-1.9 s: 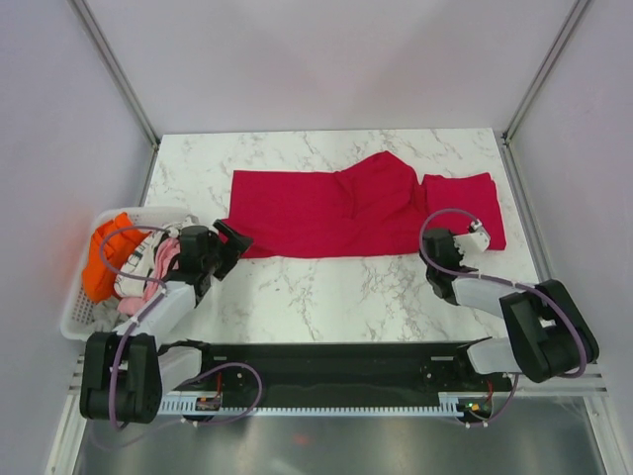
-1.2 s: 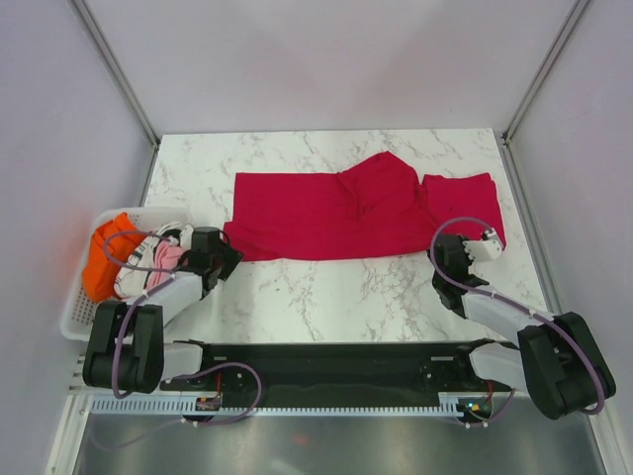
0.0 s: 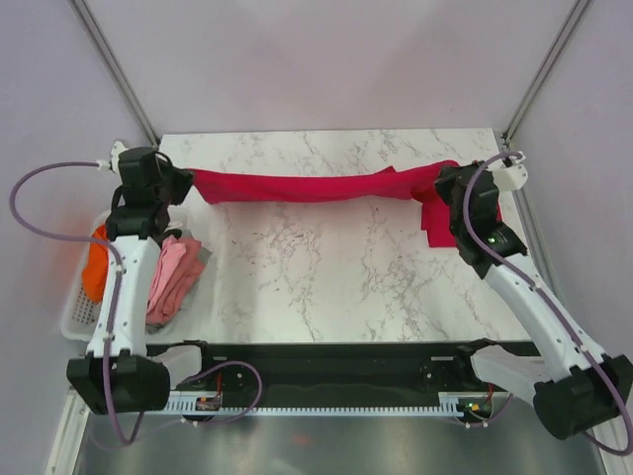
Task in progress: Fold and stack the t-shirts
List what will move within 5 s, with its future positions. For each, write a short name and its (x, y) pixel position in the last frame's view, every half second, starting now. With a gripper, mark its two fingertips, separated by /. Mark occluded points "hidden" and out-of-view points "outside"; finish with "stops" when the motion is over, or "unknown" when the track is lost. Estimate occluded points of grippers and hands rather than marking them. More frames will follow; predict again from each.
large red t-shirt: (321, 186) (330, 198) (334, 155) (331, 135) (324, 194) (328, 207) (326, 219) stops
robot's left gripper: (191, 173)/(191, 173) (170, 127)/(170, 127) (193, 119)/(193, 119) (201, 133)/(201, 133) (223, 220)/(223, 220) (213, 235)/(213, 235) (204, 245)/(214, 228) (188, 229)/(206, 204) (188, 226)/(207, 201) (198, 226)/(218, 203) (208, 224)/(229, 202)
robot's right gripper: (445, 167)/(445, 167) (473, 119)/(473, 119) (459, 85)/(459, 85) (440, 112)/(440, 112) (427, 208)/(427, 208) (431, 243)/(431, 243) (435, 242)/(446, 252) (431, 206)/(444, 215) (423, 200)/(433, 208) (441, 201)/(452, 213) (440, 199)/(454, 213)

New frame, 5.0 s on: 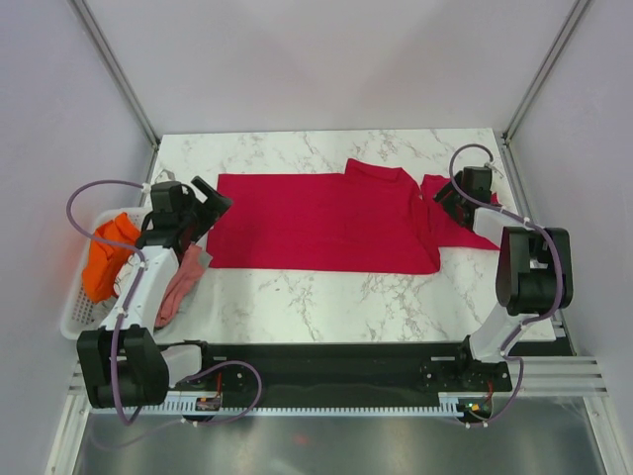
folded red t-shirt: (462, 212) (466, 212) (480, 211) stops
robot's left gripper: (209, 223)/(230, 201) (210, 221)/(231, 200) (208, 220)/(229, 198) (214, 200)/(235, 181) (220, 184)/(240, 165) (220, 183)/(239, 165) (216, 186)/(232, 171) (213, 177)/(224, 167) (217, 179)/(225, 172) (224, 178)/(224, 178) (221, 183)/(221, 183)
robot's right gripper: (436, 197)/(451, 212) (424, 200)/(439, 214) (445, 196)/(458, 212) (438, 168)/(453, 179) (398, 163)/(408, 171) (390, 166)/(398, 172) (390, 168)/(390, 168) (389, 167)/(389, 167) (388, 167)/(388, 167) (389, 161)/(389, 161) (396, 145)/(396, 145)

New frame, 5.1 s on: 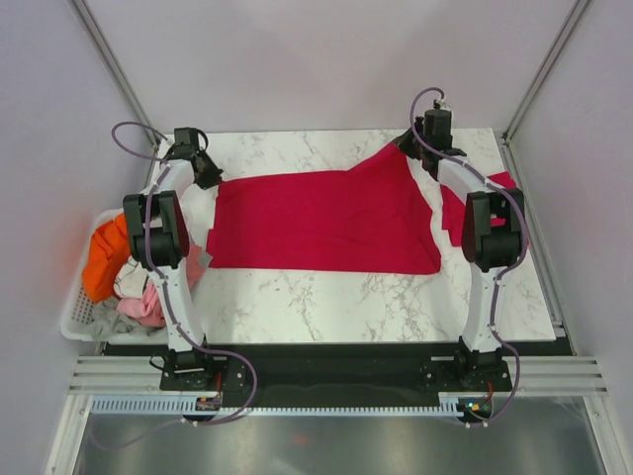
large red t-shirt: (326, 219) (326, 218) (326, 217) (326, 217) (326, 219) (325, 224) (325, 230) (326, 232) (328, 235) stops
robot's left gripper: (220, 182)/(220, 182) (214, 179)/(214, 179) (213, 169)/(213, 169) (215, 168)/(215, 168) (216, 179)/(216, 179) (213, 183)/(213, 183) (212, 187)/(212, 187) (216, 192)/(216, 192) (214, 201)/(214, 201) (211, 213)/(216, 208) (204, 210)/(214, 200)
robot's right gripper: (396, 142)/(396, 142) (408, 123)/(408, 123) (403, 138)/(403, 138) (397, 154)/(397, 154) (398, 162)/(398, 162) (403, 183)/(403, 183) (408, 188)/(408, 188) (412, 202)/(412, 202) (418, 223)/(418, 223) (416, 233)/(428, 237) (398, 231)/(414, 236)

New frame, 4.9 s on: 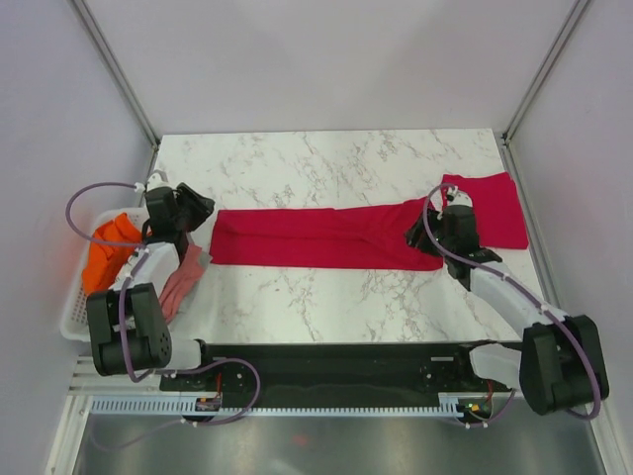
large red t-shirt: (329, 237) (329, 237) (329, 237) (330, 237) (331, 237) (332, 236) (325, 223) (318, 215) (318, 217) (318, 219) (316, 225)
robot's left gripper: (202, 210)/(212, 201) (222, 212)/(232, 202) (219, 216)/(229, 206) (217, 214)/(228, 205) (231, 209)/(243, 201) (228, 212)/(242, 204) (241, 212)/(255, 207) (249, 218)/(264, 214) (251, 229)/(264, 226) (259, 236)/(273, 233) (264, 244)/(277, 242)
robot's right gripper: (404, 234)/(421, 239) (376, 219)/(389, 222) (375, 228)/(375, 228) (357, 264)/(368, 265) (381, 230)/(395, 233) (398, 206)/(410, 211) (385, 168)/(390, 172) (360, 150)/(371, 158) (371, 156)/(384, 164) (386, 201)/(398, 210) (389, 205)/(398, 215)

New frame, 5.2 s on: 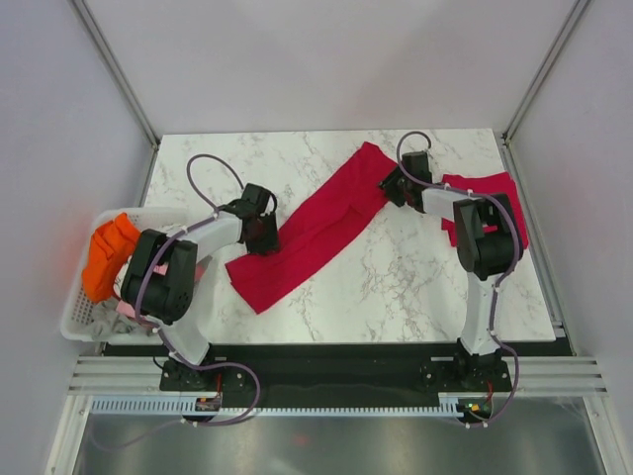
large red t-shirt: (315, 228) (321, 233) (328, 240) (329, 234) stops
robot's left gripper: (266, 252)/(279, 250) (298, 268)/(311, 268) (296, 281)/(312, 279) (279, 248)/(296, 243) (283, 202)/(291, 198) (292, 191)/(303, 185) (273, 216)/(289, 209) (270, 276)/(285, 271) (261, 290)/(276, 284) (265, 289)/(279, 284) (276, 299)/(290, 295)
robot's right gripper: (378, 186)/(387, 195) (354, 174)/(365, 182) (341, 168)/(353, 176) (338, 158)/(352, 168) (342, 168)/(361, 177) (354, 175)/(374, 183) (326, 243)/(346, 242) (305, 317)/(321, 309) (304, 322)/(316, 314) (314, 314)/(314, 314) (340, 306)/(341, 306)

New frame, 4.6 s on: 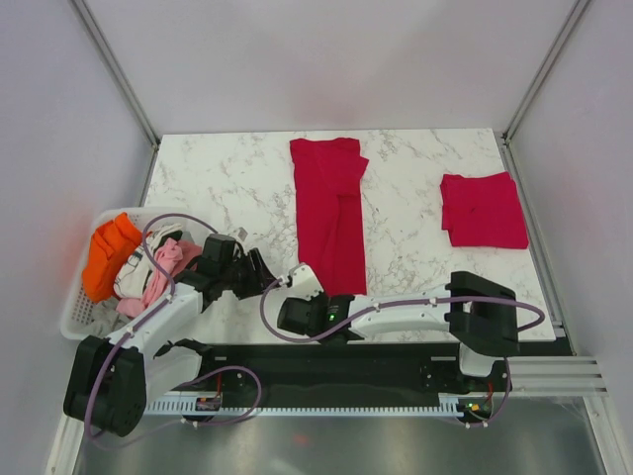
robot's left gripper: (266, 289)/(279, 284) (278, 301)/(292, 297) (289, 314)/(300, 312) (301, 318)/(301, 318) (301, 318)/(301, 318) (301, 318)/(301, 318) (301, 318)/(301, 318) (300, 316)/(300, 316) (296, 318)/(301, 317) stops
robot's right gripper: (319, 313)/(319, 313) (339, 307)/(344, 306) (314, 316)/(326, 310) (319, 318)/(324, 315) (342, 316)/(342, 316) (331, 310)/(348, 304) (353, 316)/(353, 316) (351, 319)/(361, 316) (349, 315)/(357, 313) (346, 319)/(346, 319) (349, 327)/(359, 325)

